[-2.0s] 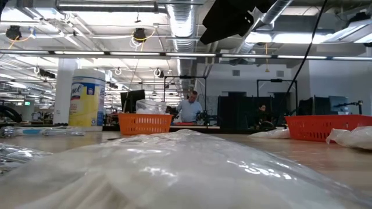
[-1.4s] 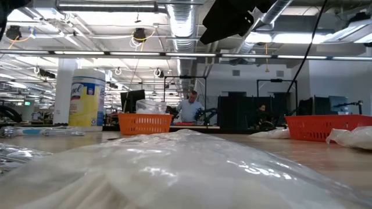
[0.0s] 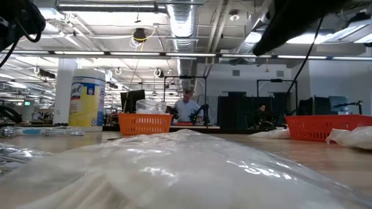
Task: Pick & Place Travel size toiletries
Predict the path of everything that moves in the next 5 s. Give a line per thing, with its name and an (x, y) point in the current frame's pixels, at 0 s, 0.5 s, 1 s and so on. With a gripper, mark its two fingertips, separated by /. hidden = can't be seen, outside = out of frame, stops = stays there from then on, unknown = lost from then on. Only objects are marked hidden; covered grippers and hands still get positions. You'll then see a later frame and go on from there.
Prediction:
robot's left gripper: (21, 2)/outside (52, 20)/(45, 12) (75, 32)/(73, 26) (91, 39)/(88, 33) (99, 78)/(99, 76) (95, 91)/(96, 91) (87, 113)/(88, 116) (72, 129)/(74, 133) (79, 125)/(83, 125) (61, 128)/(61, 127) (52, 137)/(52, 138)
robot's right gripper: (267, 42)/(255, 53) outside/(265, 0) outside outside outside/(236, 2) (227, 25)/(222, 42) (211, 28)/(209, 46) (215, 23)/(211, 42) stops

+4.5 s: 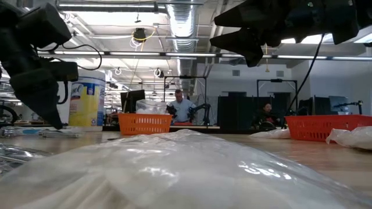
small clear-wrapped toiletry packet: (59, 134) (57, 134) (62, 133) (76, 123) (100, 84) (122, 29) (134, 12) (141, 9) (151, 2) (156, 2) (159, 3)
robot's left gripper: (61, 128)/(61, 127) (52, 137)/(52, 138) (56, 138)/(57, 138) (73, 131)/(73, 130) (108, 75)/(108, 73) (125, 24)/(123, 21) (142, 8)/(140, 4) (148, 3)/outside outside outside outside
robot's right gripper: (214, 23)/(211, 42) (214, 23)/(211, 41) (213, 23)/(210, 42) (213, 21)/(209, 39) (212, 16)/(209, 35) outside/(208, 5) outside outside/(179, 9) outside outside outside

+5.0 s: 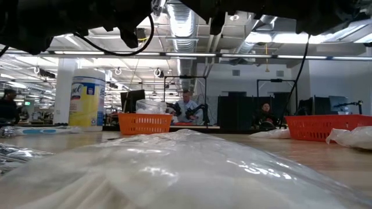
small clear-wrapped toiletry packet: (159, 3) (160, 4) (162, 5) (163, 6) (164, 15) (164, 23) (164, 25) (205, 21) (262, 19) (343, 12) hidden
robot's left gripper: outside outside (169, 1)/outside (170, 4)/outside (166, 27)/(164, 21) (162, 41)/(158, 27) (161, 42)/(154, 17) (160, 42)/(153, 15) (160, 44)/(151, 18) (160, 45)/(151, 18) (159, 47)/(151, 22)
robot's right gripper: outside outside outside outside outside/(168, 1) (168, 3)/(168, 7) (168, 9)/(168, 12) (185, 10)/(186, 13) (249, 10)/(249, 15) outside outside

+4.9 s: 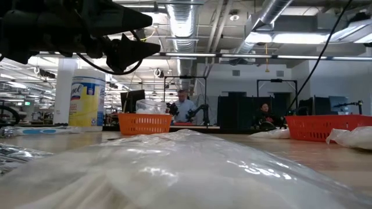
robot's left gripper: (159, 47)/(151, 22) (159, 47)/(151, 22) (159, 47)/(151, 22) (159, 47)/(151, 22) (159, 49)/(151, 23) (159, 50)/(151, 25) (159, 58)/(151, 33) (158, 80)/(156, 61) (157, 94)/(160, 82) (160, 94)/(161, 90) (161, 113)/(161, 113)
robot's right gripper: outside outside outside outside outside outside (349, 16)/(353, 28) (270, 35)/(277, 44) (208, 44)/(212, 54) (214, 28)/(213, 35) (216, 56)/(216, 56)

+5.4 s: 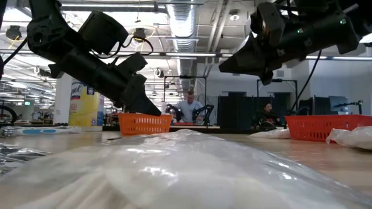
robot's left gripper: (160, 114)/(160, 114) (170, 135)/(170, 135) (182, 141)/(182, 141) (186, 116)/(186, 116) (136, 103)/(136, 103) (127, 117)/(127, 117) (124, 122)/(124, 122) (122, 133)/(122, 133) (124, 147)/(124, 147) (121, 150)/(121, 150) (120, 150)/(120, 150)
robot's right gripper: (219, 69)/(219, 69) (220, 71)/(220, 71) (222, 77)/(222, 77) (221, 76)/(221, 76) (222, 68)/(222, 69) (221, 43)/(219, 49) (200, 67)/(199, 73) (172, 105)/(174, 106) (175, 123)/(177, 120) (170, 149)/(171, 132) (169, 146)/(172, 126)

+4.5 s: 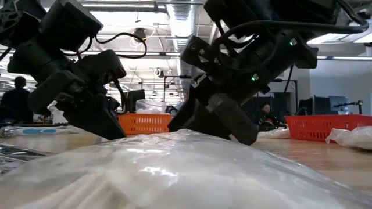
black comb in clear wrapper: hidden hidden hidden hidden (158, 134) (160, 116) (212, 64) (278, 75) (327, 87) (337, 101) (337, 105)
robot's left gripper: (121, 150)/(121, 150) (120, 150)/(120, 150) (121, 150)/(121, 150) (125, 146)/(125, 146) (115, 96)/(115, 96) (106, 87)/(106, 87) (106, 85)/(106, 85) (107, 83)/(107, 83) (107, 83)/(107, 83) (107, 82)/(107, 82) (123, 59)/(124, 59)
robot's right gripper: (170, 149)/(171, 132) (169, 146)/(172, 126) (167, 145)/(169, 132) (165, 144)/(166, 142) (163, 140)/(163, 140) (162, 120)/(162, 120) (210, 67)/(210, 67) (279, 79)/(279, 79) (329, 91)/(329, 91) (330, 97)/(330, 97) (321, 91)/(321, 91)

